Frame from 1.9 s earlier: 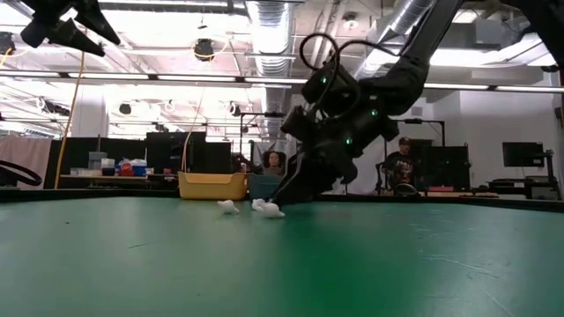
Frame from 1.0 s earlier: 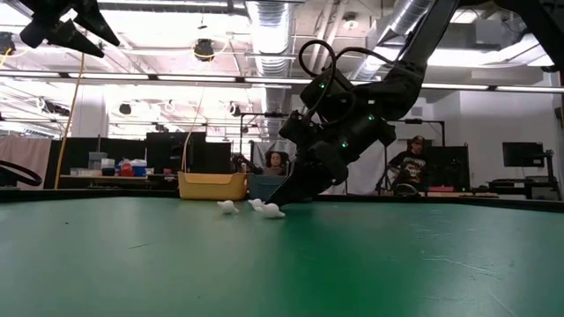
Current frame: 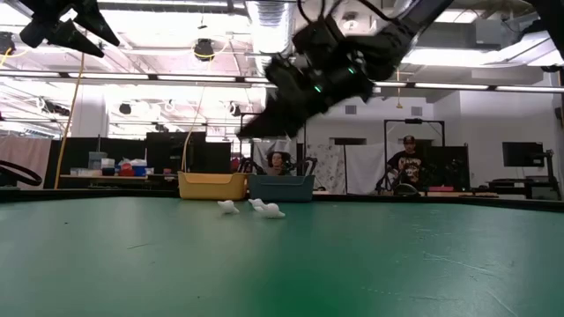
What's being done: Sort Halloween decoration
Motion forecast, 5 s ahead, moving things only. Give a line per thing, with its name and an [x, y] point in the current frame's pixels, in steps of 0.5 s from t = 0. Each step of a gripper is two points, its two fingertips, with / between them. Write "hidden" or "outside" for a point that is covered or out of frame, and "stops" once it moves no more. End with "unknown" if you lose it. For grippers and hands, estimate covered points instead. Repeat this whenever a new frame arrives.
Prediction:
robot's right gripper: [242, 141]/[243, 142] [234, 92]/[236, 93] [220, 128]/[223, 129] [231, 159]/[233, 160] [228, 159]/[235, 161] [247, 85]/[252, 89] [353, 52]/[357, 58] [345, 85]/[352, 91] [279, 128]/[290, 134] [265, 157]/[284, 163] [244, 188]/[267, 191]

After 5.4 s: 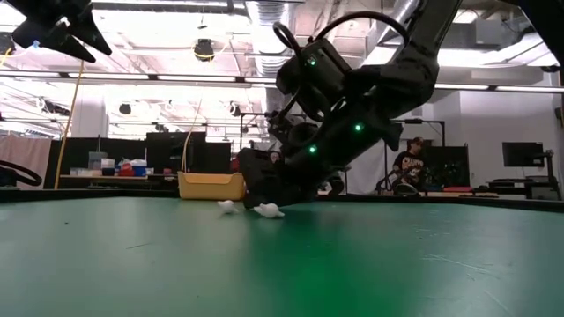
robot's right gripper: [250, 213]/[272, 212] [262, 215]/[269, 215] [248, 201]/[253, 201] [197, 139]/[202, 141] [217, 113]/[222, 115] [227, 135]/[230, 137] [234, 153]/[237, 154] [228, 153]/[236, 157] [241, 89]/[250, 96] [347, 44]/[353, 50] [329, 121]/[339, 126]

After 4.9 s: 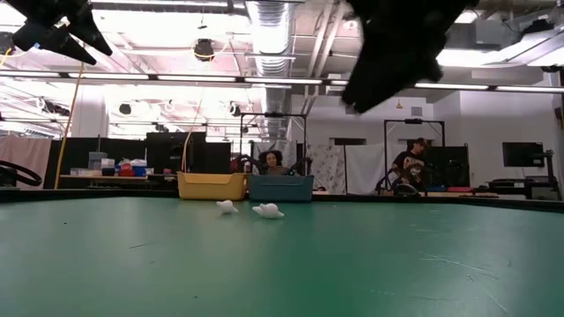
small white ghost figurine: [268, 210] [268, 210] [268, 210] [269, 210] [270, 210] [268, 193] [255, 119] [238, 107] hidden hidden hidden
robot's right gripper: [347, 97]/[356, 104] [248, 168]/[271, 173] [239, 211]/[268, 211] [263, 281]/[289, 276] [275, 271]/[282, 270] [258, 207]/[262, 207] [247, 122]/[252, 123] [233, 101]/[236, 103] [244, 96]/[246, 97] [226, 117]/[228, 119] [221, 143]/[225, 145]

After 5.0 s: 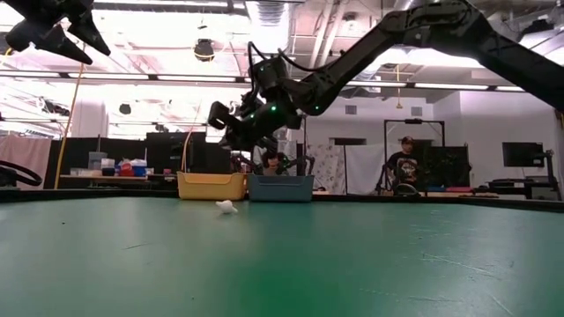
robot's right gripper: [221, 143]/[225, 145] [214, 137]/[224, 143] [241, 55]/[247, 63] [297, 78]/[308, 84] [232, 130]/[253, 134] [199, 182]/[233, 186] [215, 240]/[247, 238] [241, 250]/[249, 248] [208, 214]/[213, 214] [175, 127]/[179, 128] [204, 118]/[207, 119]

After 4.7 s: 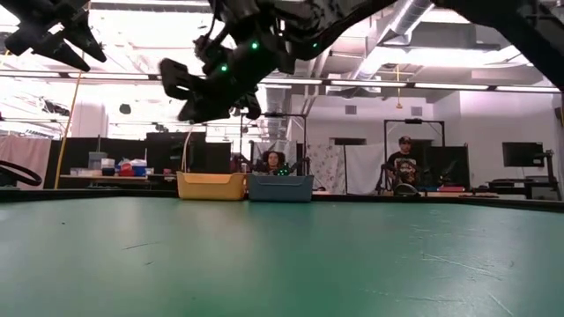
robot's left gripper: [90, 70]/[105, 61] [90, 69]/[105, 61] [90, 69]/[105, 61] [90, 68]/[105, 60] [90, 73]/[102, 64] [120, 44]/[128, 26] [137, 7]/outside [115, 6]/outside [114, 22]/outside [127, 58]/[115, 29] [145, 90]/[134, 62]
robot's right gripper: [184, 119]/[188, 119] [215, 125]/[218, 126] [225, 151]/[228, 153] [223, 150]/[232, 154] [215, 71]/[222, 82] outside outside outside [446, 17]/[440, 33] [432, 54]/[427, 67] [437, 60]/[429, 75]

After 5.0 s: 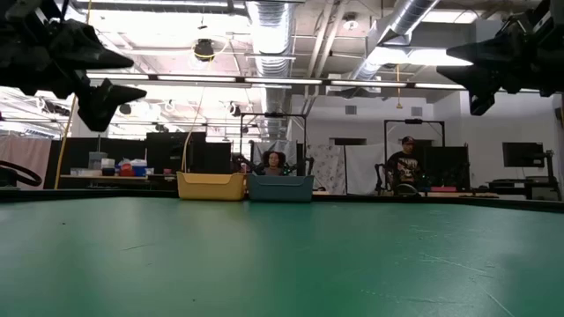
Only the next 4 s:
robot's right gripper: [437, 60]/[429, 75] [435, 86]/[430, 97] [434, 94]/[429, 105] stops

